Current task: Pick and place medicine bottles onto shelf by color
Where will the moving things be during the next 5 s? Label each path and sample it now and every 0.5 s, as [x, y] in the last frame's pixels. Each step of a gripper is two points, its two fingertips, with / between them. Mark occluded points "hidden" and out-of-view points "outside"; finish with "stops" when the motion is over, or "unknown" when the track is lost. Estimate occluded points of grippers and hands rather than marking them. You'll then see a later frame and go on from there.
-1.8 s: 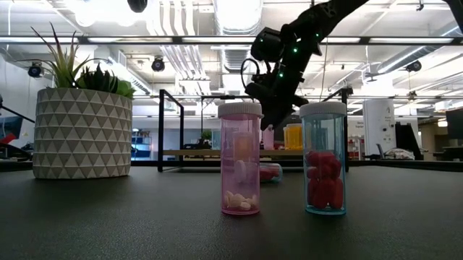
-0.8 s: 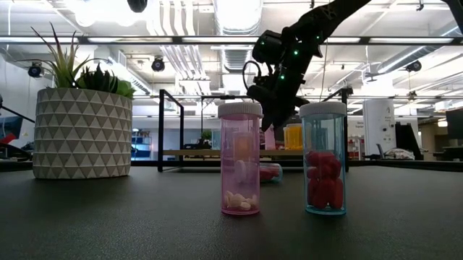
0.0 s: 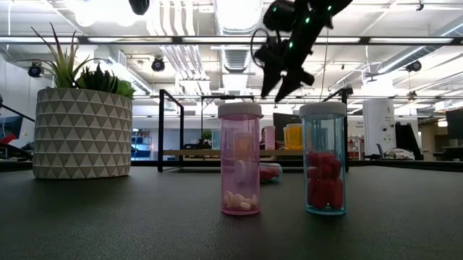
orange pill bottle: [243, 153] [243, 153] [243, 153] [243, 153] [243, 153] [243, 153] [243, 153] [243, 153] [242, 153] [249, 148] [284, 124]
black robot gripper: [262, 97]/[276, 101] [265, 38]/[272, 57] [264, 44]/[267, 58] [263, 51]/[263, 58] [251, 70]/[252, 80] [239, 90]/[242, 102] [243, 123]/[248, 130] [242, 140]/[248, 144] [241, 149]/[248, 153] [247, 144]/[254, 147] [278, 123]/[291, 124]

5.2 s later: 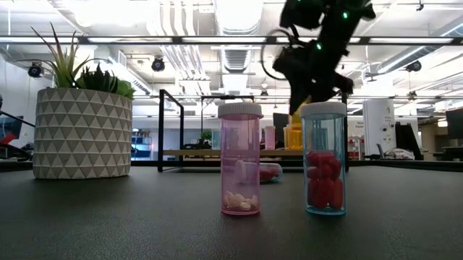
orange pill bottle: [299, 114] [310, 128] [313, 129] [317, 132] stops
black robot gripper: [291, 114]/[306, 116] [297, 128]/[320, 130] [299, 129]/[326, 131] [307, 132]/[327, 133] [306, 132]/[325, 133] [305, 132]/[323, 134] [305, 133]/[323, 134] [305, 133]/[323, 134] [305, 133]/[324, 135] [305, 134]/[324, 136] [305, 136]/[329, 137]

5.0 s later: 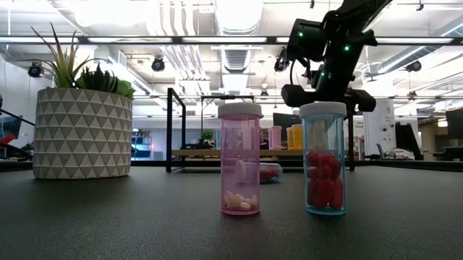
black robot gripper: [305, 136]/[329, 137] [299, 122]/[326, 124] [292, 105]/[315, 105] [302, 97]/[321, 99] [311, 115]/[327, 116] [310, 130]/[326, 132] [307, 134]/[323, 136] [302, 133]/[321, 135] [292, 125]/[319, 128] [286, 95]/[305, 104] [288, 57]/[294, 71]

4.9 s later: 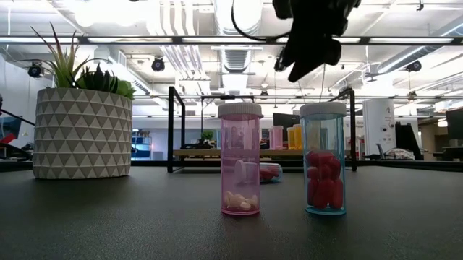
pink bottle with white pills: [240, 159] [240, 159] [240, 159] [240, 159] [239, 158] [238, 158] [239, 159] [236, 150] [236, 109] [262, 78] [284, 98]
black robot gripper: [282, 66]/[291, 81] [310, 22]/[307, 31] [313, 0]/[319, 7] [219, 16]/[237, 51] [215, 74]/[207, 87] [210, 101]/[225, 105] [249, 129]/[227, 134] [246, 127]/[226, 130] [249, 91]/[226, 89] [270, 73]/[255, 71] [290, 92]/[279, 94]

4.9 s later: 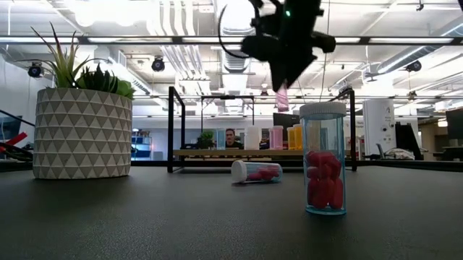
pink bottle with white pills: [281, 95] [295, 111] [292, 123] [289, 129] [287, 133] stops
black robot gripper: [287, 88]/[276, 91] [301, 106]/[291, 108] [298, 117]/[288, 118] [295, 123]/[284, 123] [293, 127]/[283, 128] [292, 130]/[281, 131] [293, 130]/[281, 131] [286, 122]/[274, 122] [271, 100]/[264, 101] [249, 68]/[258, 75] [256, 92]/[265, 96]

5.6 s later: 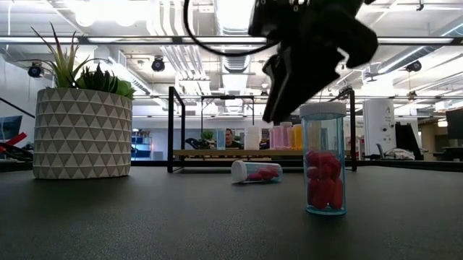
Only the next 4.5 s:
blue bottle with red pills: [258, 172] [255, 172] [254, 172] [255, 172] [260, 167] [253, 67] [250, 5] [250, 1] hidden hidden
black robot gripper: [265, 120]/[275, 121] [261, 151]/[273, 157] [263, 170]/[274, 177] [265, 176]/[274, 181] [275, 170]/[283, 176] [263, 72]/[267, 79] [254, 14]/[260, 23] [246, 3]/[254, 13] [246, 0]/[252, 3] outside

